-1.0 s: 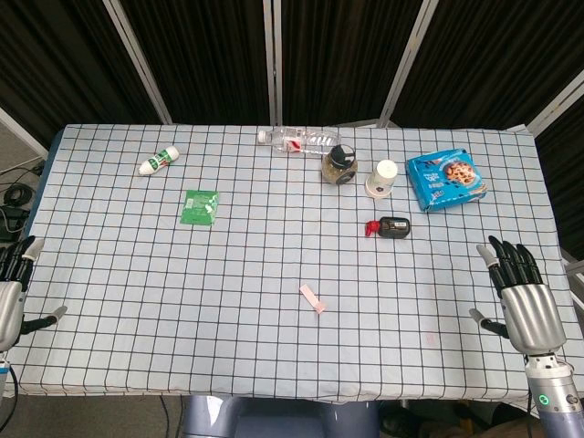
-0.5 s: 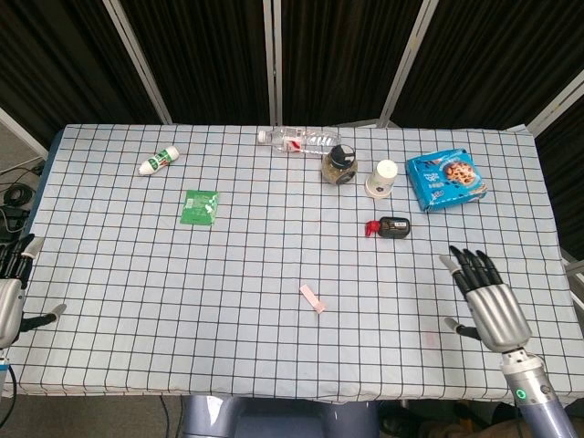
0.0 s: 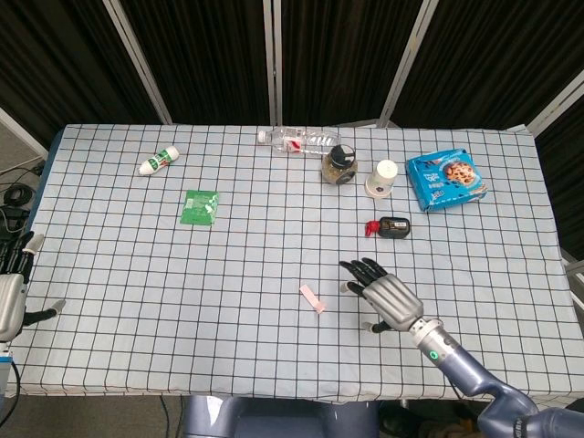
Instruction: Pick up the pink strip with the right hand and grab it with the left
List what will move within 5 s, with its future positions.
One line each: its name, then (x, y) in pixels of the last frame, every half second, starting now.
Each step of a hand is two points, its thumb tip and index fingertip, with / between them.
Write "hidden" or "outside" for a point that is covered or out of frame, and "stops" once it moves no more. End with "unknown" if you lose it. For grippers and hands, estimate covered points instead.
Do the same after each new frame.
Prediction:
pink paper strip: (312, 298) (312, 298) (312, 298) (312, 298) (312, 299) (310, 301) (299, 293) (278, 266) (264, 248) (259, 249) (258, 248)
pink paper strip: (314, 300) (314, 300) (314, 300) (314, 300) (314, 301) (312, 303) (302, 293) (283, 265) (270, 246) (264, 247) (263, 247)
left robot hand: (64, 301)/(42, 235) (66, 301)/(46, 235) (66, 301)/(45, 235) (67, 301)/(46, 235) (68, 300)/(47, 235) (69, 301)/(49, 235) (80, 299)/(61, 233) (135, 287)/(128, 226) (209, 272)/(216, 229) (237, 266)/(244, 230) (244, 262)/(250, 242)
right robot hand: (363, 325)/(342, 291) (339, 313)/(325, 293) (329, 309)/(320, 300) (327, 308)/(321, 302) (326, 309)/(322, 305) (321, 309)/(320, 305) (308, 294)/(306, 290) (292, 263)/(291, 259) (279, 243)/(279, 240) (273, 242)/(273, 239) (270, 245)/(270, 241)

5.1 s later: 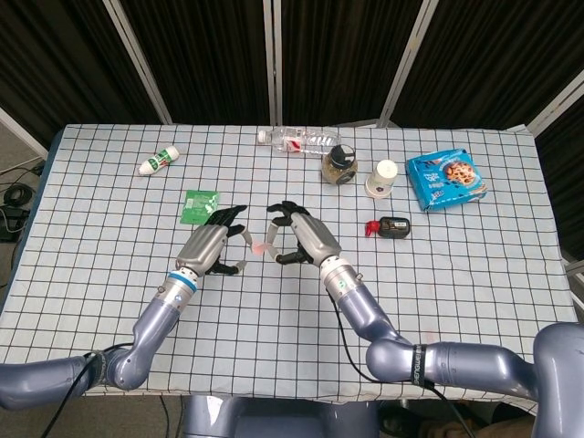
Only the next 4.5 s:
pink paper strip: (258, 248) (258, 248) (255, 255) (254, 259) (256, 257) (254, 256) (239, 254) (224, 266) (223, 292) (218, 297)
pink paper strip: (263, 247) (264, 247) (261, 253) (259, 255) (262, 254) (263, 252) (273, 243) (309, 238) (344, 240) (346, 237)
left robot hand: (245, 261)/(251, 245) (246, 260)/(252, 244) (248, 263)/(253, 245) (252, 266)/(255, 253) (253, 261)/(254, 256) (251, 260)/(252, 256) (237, 257)/(238, 254) (222, 260)/(221, 233) (194, 262)/(188, 198) (119, 277)/(102, 212)
right robot hand: (269, 245)/(269, 242) (270, 246)/(270, 243) (268, 249)/(268, 246) (266, 252)/(266, 248) (268, 250)/(268, 246) (269, 248)/(269, 245) (281, 240)/(281, 236) (319, 243)/(314, 219) (385, 262)/(372, 203) (454, 285)/(450, 219)

